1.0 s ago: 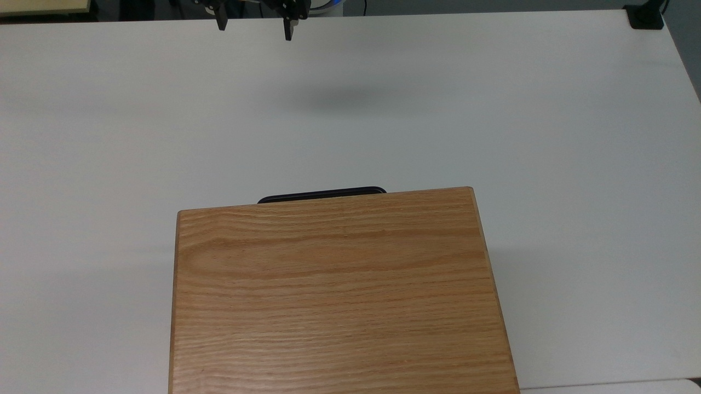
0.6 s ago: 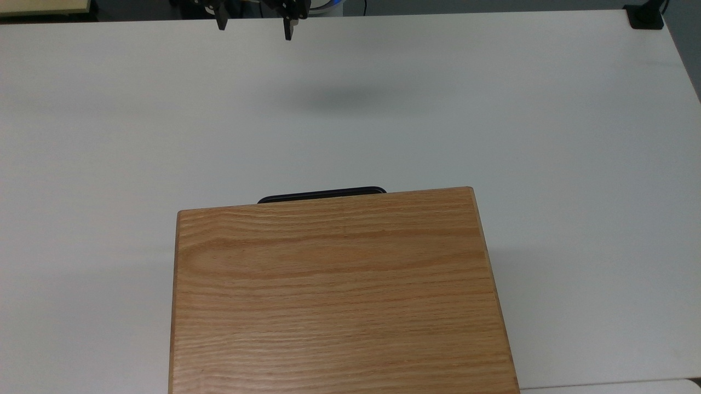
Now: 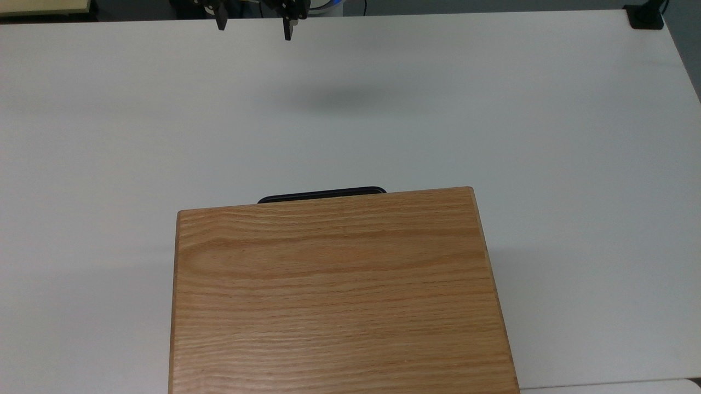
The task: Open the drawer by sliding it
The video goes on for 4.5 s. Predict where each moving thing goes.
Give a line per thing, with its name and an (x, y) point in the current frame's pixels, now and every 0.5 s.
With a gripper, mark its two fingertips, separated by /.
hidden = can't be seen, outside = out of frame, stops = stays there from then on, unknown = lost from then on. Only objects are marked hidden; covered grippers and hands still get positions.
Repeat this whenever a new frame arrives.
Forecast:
wooden drawer with black handle: (335, 289) (335, 289) (335, 289) (335, 289) (335, 289) (335, 289) (331, 250) (325, 199) (322, 172) (322, 174)
gripper: (228, 23)/(287, 33) (241, 42)/(291, 63) (278, 124)/(292, 159) (312, 156)/(317, 185) (319, 181)/(322, 202) (321, 197)/(322, 202) (318, 168)/(319, 173) (313, 110)/(314, 114) (312, 81)/(316, 87) (309, 34)/(338, 54)

